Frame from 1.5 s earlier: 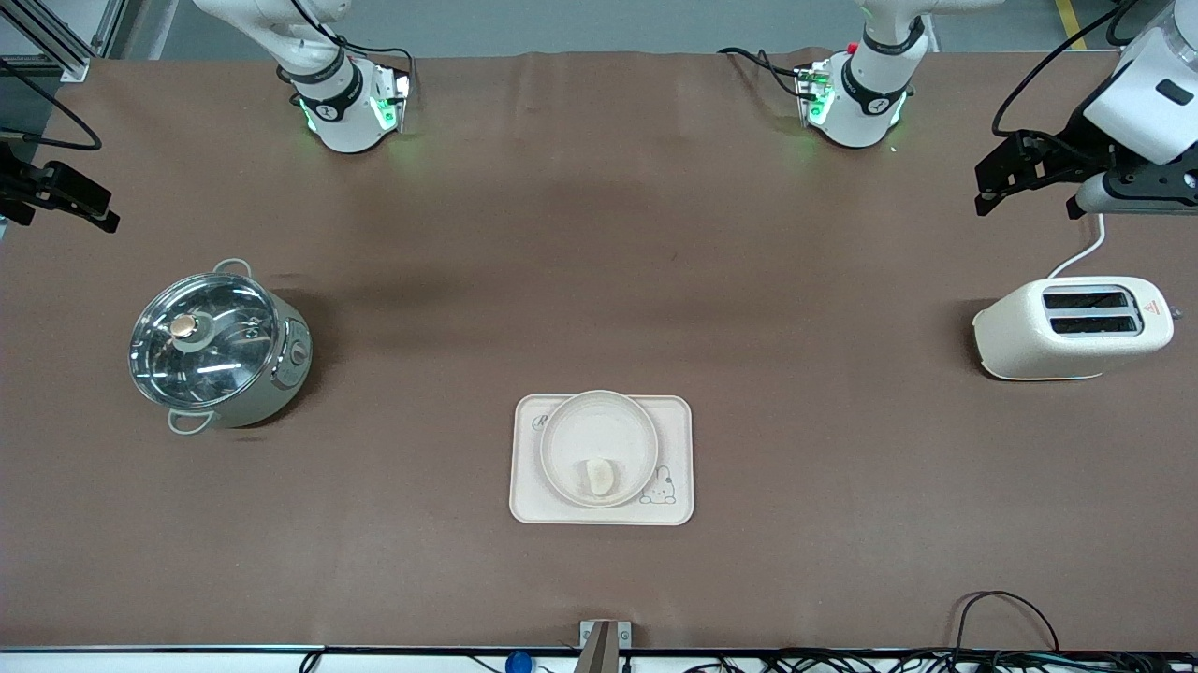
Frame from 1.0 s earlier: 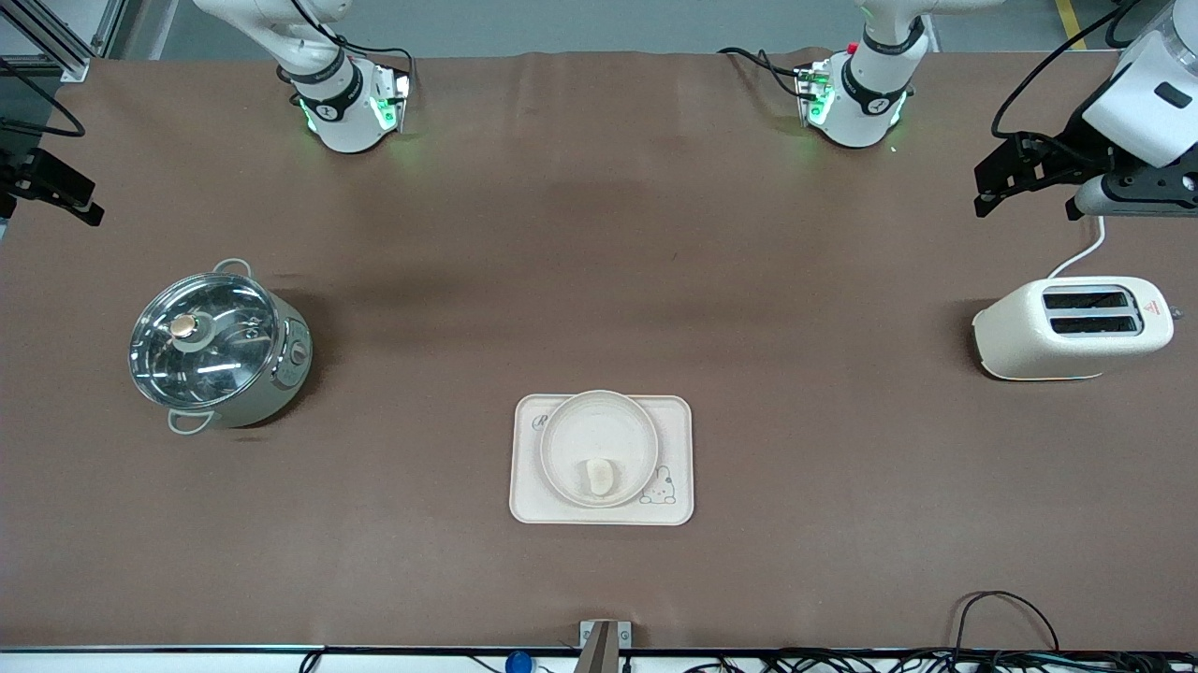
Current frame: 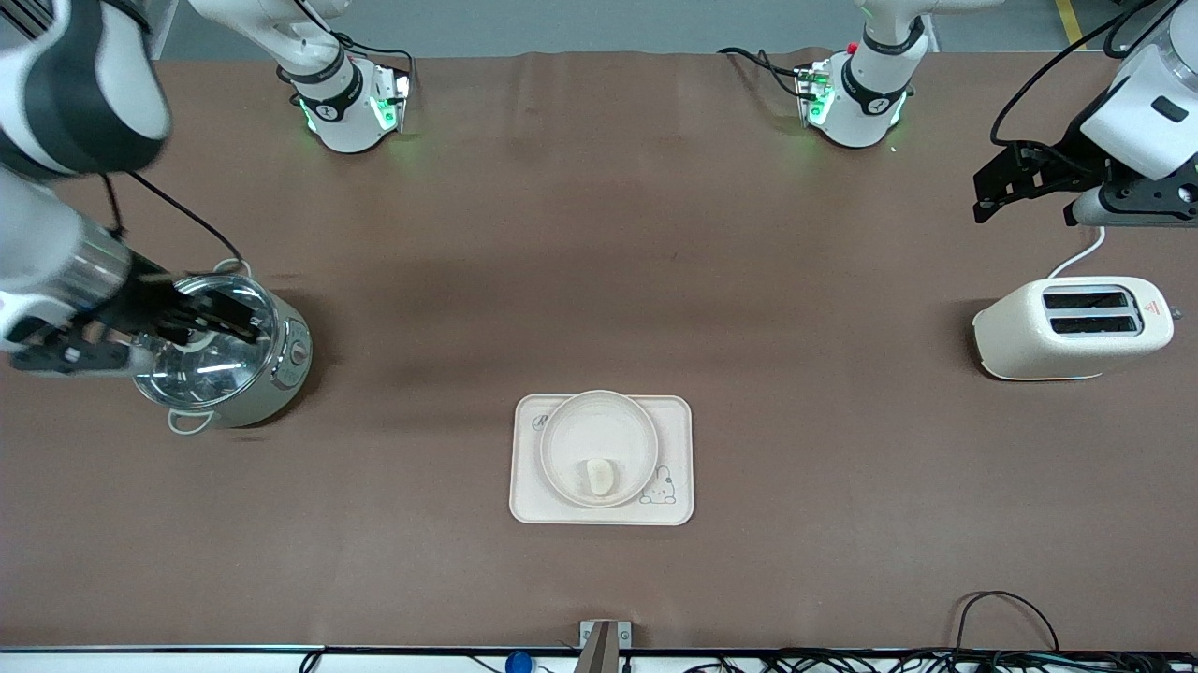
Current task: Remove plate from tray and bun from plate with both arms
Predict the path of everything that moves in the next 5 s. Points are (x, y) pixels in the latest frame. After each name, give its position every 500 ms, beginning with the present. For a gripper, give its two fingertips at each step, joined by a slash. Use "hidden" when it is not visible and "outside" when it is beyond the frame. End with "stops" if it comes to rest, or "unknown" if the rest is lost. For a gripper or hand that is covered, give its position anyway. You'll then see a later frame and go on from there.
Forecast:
round cream plate: (599, 449) (599, 449) (599, 449) (599, 449) (599, 449) (600, 449) (603, 449) (603, 451) (610, 454) (608, 421) (602, 364)
small white bun: (599, 477) (599, 477) (599, 477) (599, 477) (599, 477) (600, 477) (605, 477) (603, 479) (610, 484) (610, 451) (608, 392)
robot's left gripper: (979, 217)/(1062, 219) (978, 220)/(1060, 222) (975, 229)/(1056, 231) (987, 230)/(1070, 233) (1001, 234)/(1084, 235) (996, 246)/(1077, 246) (993, 247)/(1074, 248) (985, 246)/(1066, 248) (947, 251)/(1026, 257) (895, 281)/(969, 287) (828, 298)/(894, 298)
robot's right gripper: (189, 337)/(251, 337) (362, 402)/(415, 409) (456, 423)/(501, 437) (500, 437)/(540, 453) (520, 427)/(559, 442) (538, 428)/(563, 437) (551, 434)/(552, 434) (549, 436)/(551, 436) (555, 441)/(557, 441) (549, 411)/(551, 411) (553, 350)/(555, 350)

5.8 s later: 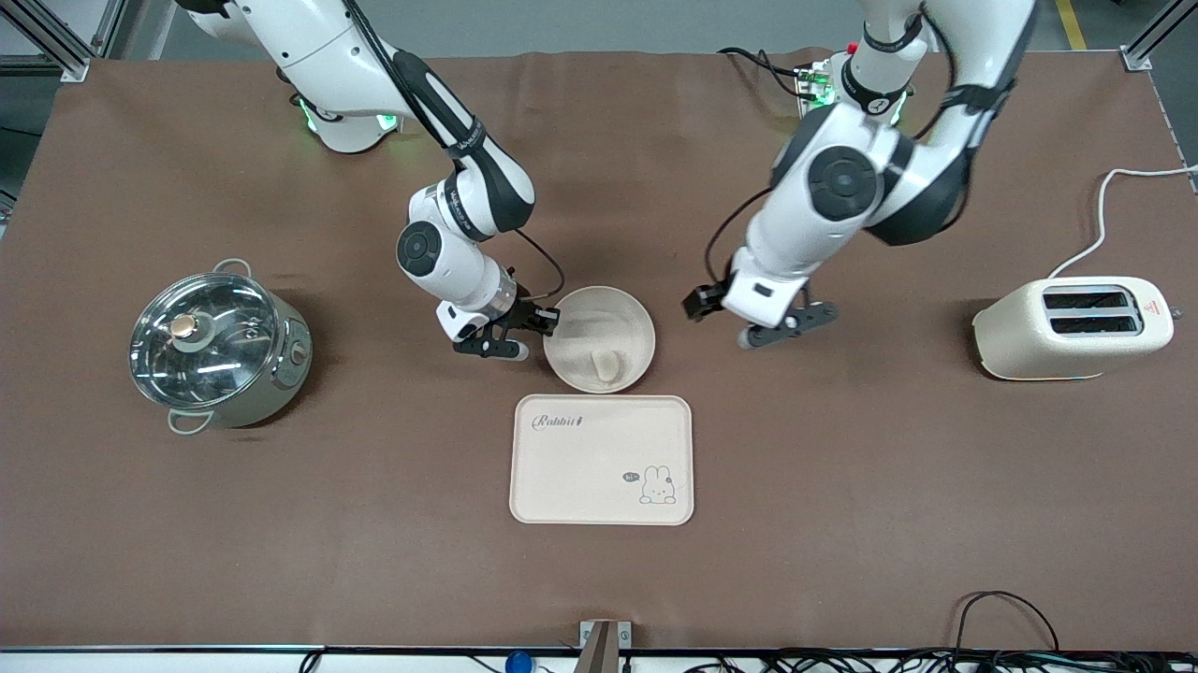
small white bun: (606, 365) (608, 366) (608, 366) (608, 366) (608, 366) (679, 391) (779, 423) (838, 430) hidden hidden (767, 349)
robot's left gripper: (699, 315)/(750, 299) (612, 338)/(650, 314) (595, 374)/(624, 351) (583, 368)/(609, 349) (594, 370)/(615, 355) (611, 365)/(615, 362) (776, 417)/(779, 415) (838, 431)/(846, 425) (848, 440)/(883, 418) (858, 424)/(906, 399) (882, 420)/(936, 398)
robot's right gripper: (549, 330)/(551, 330) (535, 327)/(564, 330) (488, 344)/(529, 351) (372, 338)/(410, 343) (221, 289)/(266, 290) (79, 248)/(147, 253) (63, 239)/(139, 242) (52, 226)/(130, 229) stops

